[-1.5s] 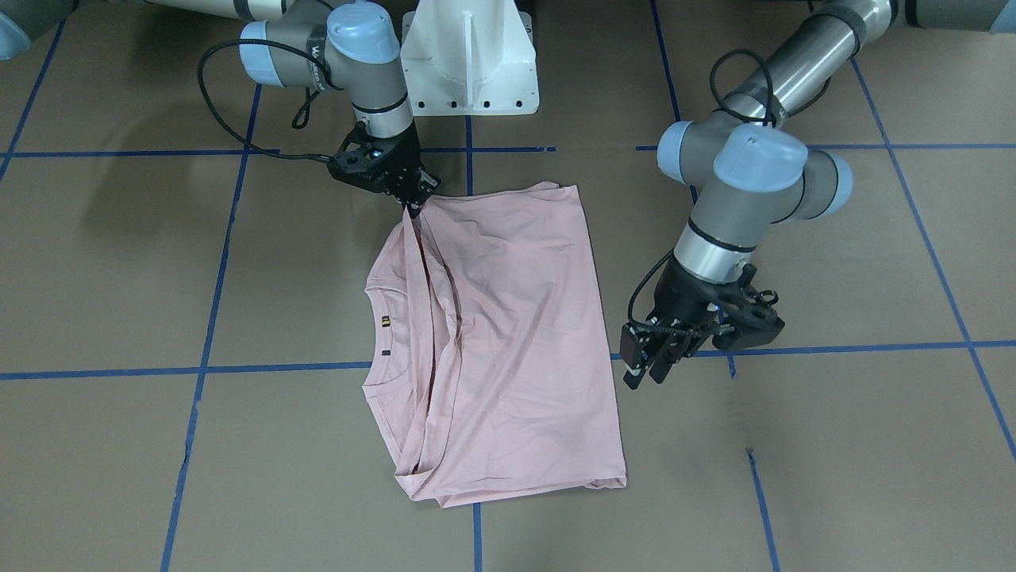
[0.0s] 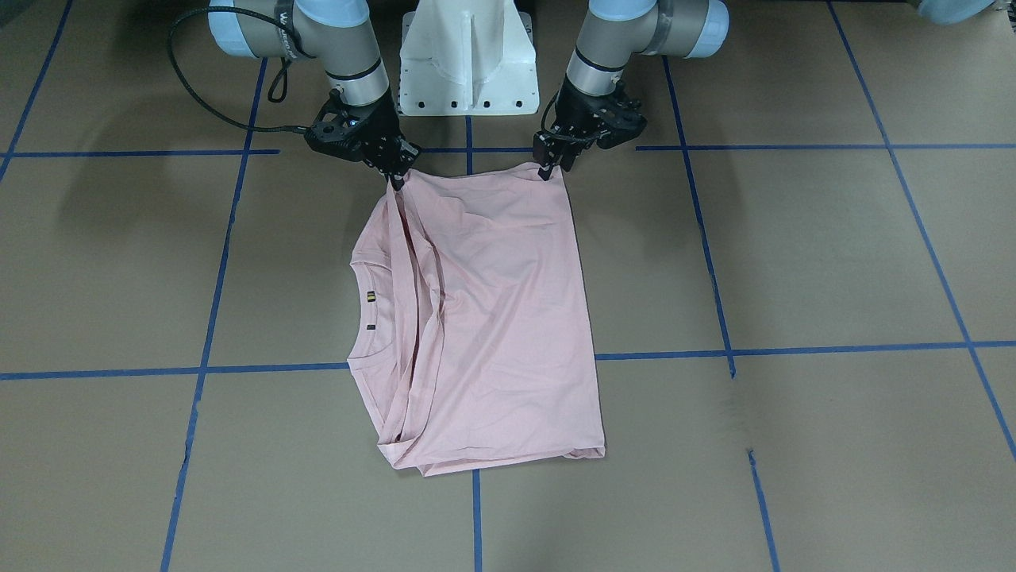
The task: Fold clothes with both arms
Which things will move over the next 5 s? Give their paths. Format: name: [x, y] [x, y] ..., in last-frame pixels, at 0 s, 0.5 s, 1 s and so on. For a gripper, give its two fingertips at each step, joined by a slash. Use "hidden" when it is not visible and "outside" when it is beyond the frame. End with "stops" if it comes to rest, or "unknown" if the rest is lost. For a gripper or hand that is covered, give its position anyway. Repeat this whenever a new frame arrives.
pink T-shirt: [483, 326] [482, 325] [481, 324] [474, 299] [463, 264] [459, 286] [456, 303] [455, 313] stops
robot's left gripper: [562, 172]/[542, 180] [564, 172]/[545, 180] [557, 171]/[544, 176] [548, 163]/[548, 163] [545, 98]/[544, 98] [552, 168]/[551, 168] [563, 265]/[563, 265] [577, 321]/[575, 322] [620, 386]/[597, 394] [719, 360]/[690, 361] [968, 335]/[931, 327]
robot's right gripper: [399, 190]/[397, 190] [396, 190]/[394, 189] [397, 187]/[395, 186] [396, 184]/[394, 184] [376, 123]/[374, 123] [395, 190]/[392, 189] [387, 256]/[385, 255] [395, 341]/[393, 340] [363, 436]/[331, 421] [231, 459]/[172, 442] outside

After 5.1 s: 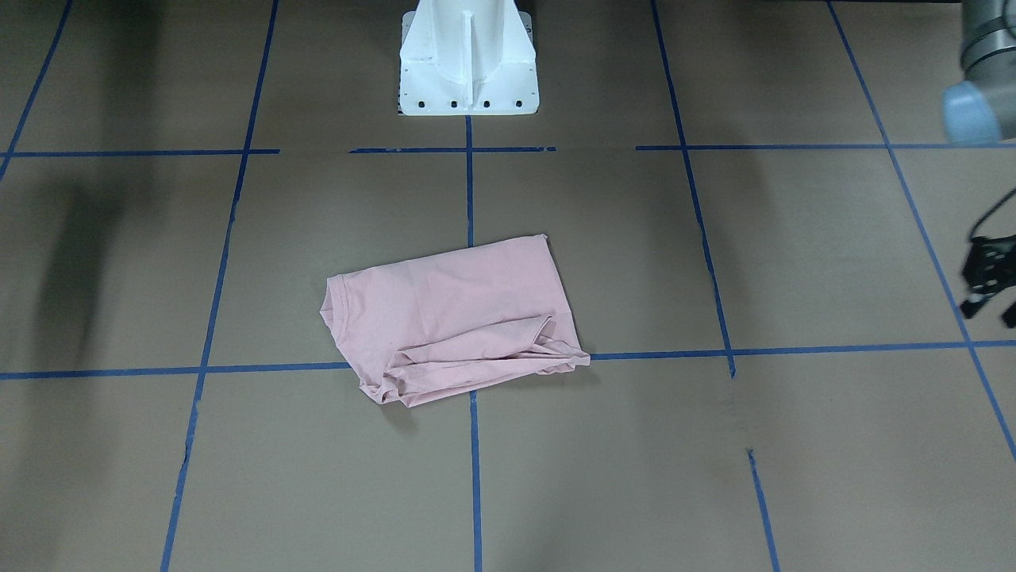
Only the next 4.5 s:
robot's left gripper: [1003, 328]/[964, 319] outside outside outside outside outside stops

